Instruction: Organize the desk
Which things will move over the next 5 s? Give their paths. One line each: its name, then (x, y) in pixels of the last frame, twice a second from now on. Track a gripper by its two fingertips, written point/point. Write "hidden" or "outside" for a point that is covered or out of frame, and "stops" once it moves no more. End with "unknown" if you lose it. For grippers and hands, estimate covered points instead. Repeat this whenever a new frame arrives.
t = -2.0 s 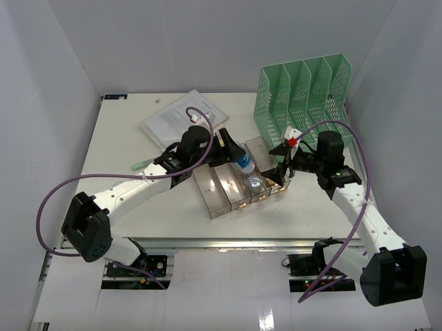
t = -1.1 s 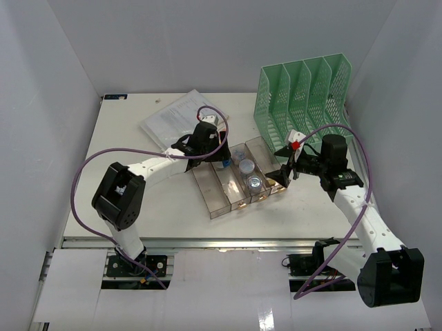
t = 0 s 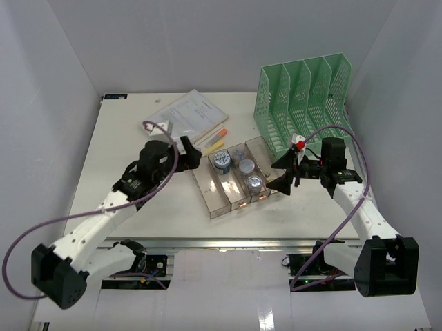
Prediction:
blue jar with patterned lid: hidden (124, 193) (124, 193) (124, 193) (126, 193) (145, 187) (199, 179) (228, 175) (233, 174) (232, 177) (231, 181)
robot's left gripper: (178, 155)/(199, 153) (129, 180)/(148, 167) (102, 188)/(121, 173) (110, 195)/(127, 181) (115, 195)/(128, 183) (135, 188)/(147, 176) (192, 176)/(206, 170) (225, 172)/(241, 170) (226, 169)/(242, 169) (224, 170)/(241, 171) (221, 174)/(238, 175)

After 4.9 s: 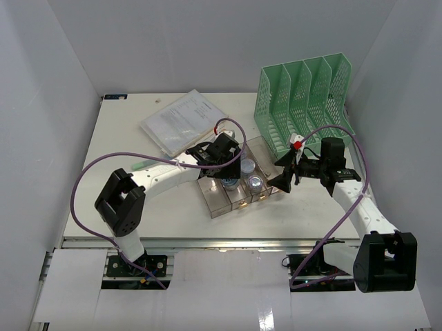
blue jar with patterned lid: hidden hidden (223, 162) (223, 162) (223, 163) (226, 168) (227, 171) stops
blue jar with patterned lid: (231, 180) (232, 185) (232, 185) (232, 185) (232, 186) (235, 191) (237, 195) stops
clear four-compartment organizer: (240, 177) (240, 177) (240, 177) (240, 177) (241, 178) (244, 184) (245, 187) stops
robot's left gripper: (221, 174)/(238, 175) (221, 174)/(240, 176) (217, 165)/(239, 170) (165, 156)/(189, 159) (154, 158)/(178, 161) (153, 159)/(177, 161) (153, 159)/(178, 162) stops
robot's right gripper: (267, 181)/(274, 164) (267, 182)/(274, 165) (267, 182)/(275, 165) (240, 152)/(250, 139) (226, 142)/(235, 136) (234, 152)/(241, 147) (229, 153)/(240, 142) (218, 147)/(219, 130) (210, 129)/(225, 125) (217, 128)/(233, 129) (215, 132)/(230, 134)

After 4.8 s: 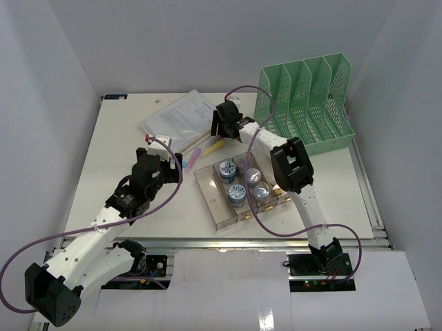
orange highlighter: (216, 138) (216, 138) (215, 138) (214, 137) (215, 139) (214, 141) (210, 139) (212, 152) (218, 181) (218, 196) (218, 198)
robot's left gripper: (156, 160)/(180, 164) (156, 160)/(180, 164) (156, 160)/(180, 164) (155, 160)/(179, 164) (155, 160)/(179, 164) (155, 160)/(179, 164) (155, 160)/(179, 164) (155, 160)/(179, 164) (156, 160)/(180, 164) (166, 160)/(189, 166) (194, 148)/(212, 148)
robot's right gripper: (215, 132)/(231, 133) (214, 133)/(227, 135) (212, 131)/(222, 133) (213, 131)/(220, 133) (214, 132)/(218, 134) (215, 135)/(218, 137) (208, 131)/(211, 133) (207, 142)/(210, 142) (210, 175)/(213, 173) (206, 187)/(217, 177) (241, 169)/(245, 152)

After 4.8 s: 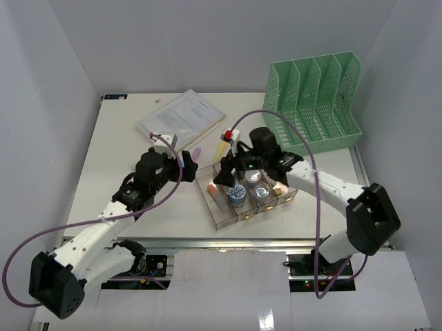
yellow highlighter: (219, 153) (219, 153) (219, 153) (217, 153) (216, 153) (213, 148) (208, 149) (202, 157) (205, 174) (212, 185) (214, 193)
robot's left gripper: (176, 160)/(197, 164) (211, 137)/(225, 137) (214, 153)/(228, 155) (209, 157)/(222, 160) (211, 161)/(217, 162) (211, 157)/(216, 158) (207, 139)/(213, 140) (203, 159)/(208, 158) (206, 188)/(211, 185) (212, 194)/(216, 192) (207, 195)/(221, 189)
robot's right gripper: (214, 180)/(221, 167) (256, 179)/(260, 160) (265, 179)/(267, 161) (265, 179)/(268, 161) stops

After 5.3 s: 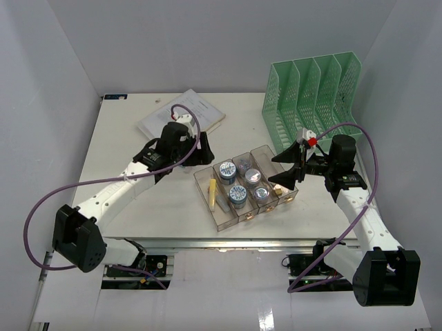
pink highlighter: (193, 159) (193, 159) (193, 159) (192, 159) (193, 154) (202, 147) (208, 184) (216, 199) (217, 205) stops
robot's left gripper: (194, 157)/(213, 156) (186, 154)/(200, 157) (188, 159)/(199, 161) (191, 161)/(196, 162) (192, 153)/(197, 154) (200, 149)/(205, 148) (208, 187)/(211, 184) (209, 189)/(218, 182) (193, 169)/(206, 165) (150, 167)/(170, 165) (122, 170)/(147, 166)
robot's right gripper: (268, 177)/(271, 159) (268, 178)/(271, 160) (268, 178)/(271, 160) (268, 178)/(271, 160) (268, 177)/(272, 160) (268, 177)/(272, 159) (268, 176)/(273, 159) (269, 176)/(273, 159) (269, 177)/(273, 160) (222, 165)/(225, 148) (171, 178)/(180, 162)

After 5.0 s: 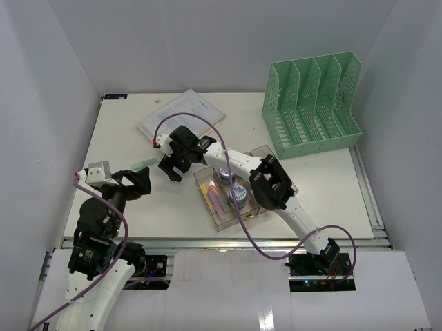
blue highlighter: hidden (175, 163) (174, 168) (176, 169) (178, 170) (177, 171) (179, 174) (177, 173) (173, 157) (220, 181) (214, 190)
robot's left gripper: (122, 170)/(147, 166) (124, 170)/(148, 166) (124, 170)/(148, 166) (124, 170)/(148, 166) (124, 170)/(148, 166) (124, 170)/(148, 166) (124, 170)/(148, 166) (126, 170)/(150, 166) (126, 170)/(150, 166) (152, 173)/(171, 165) (160, 185)/(170, 168)
robot's right gripper: (171, 178)/(180, 162) (176, 173)/(183, 156) (181, 183)/(174, 164) (176, 177)/(171, 159) (173, 172)/(171, 160) (175, 175)/(174, 169) (178, 180)/(177, 171) (174, 177)/(173, 172) (172, 153)/(174, 148) (212, 180)/(216, 176) (208, 187)/(217, 180)

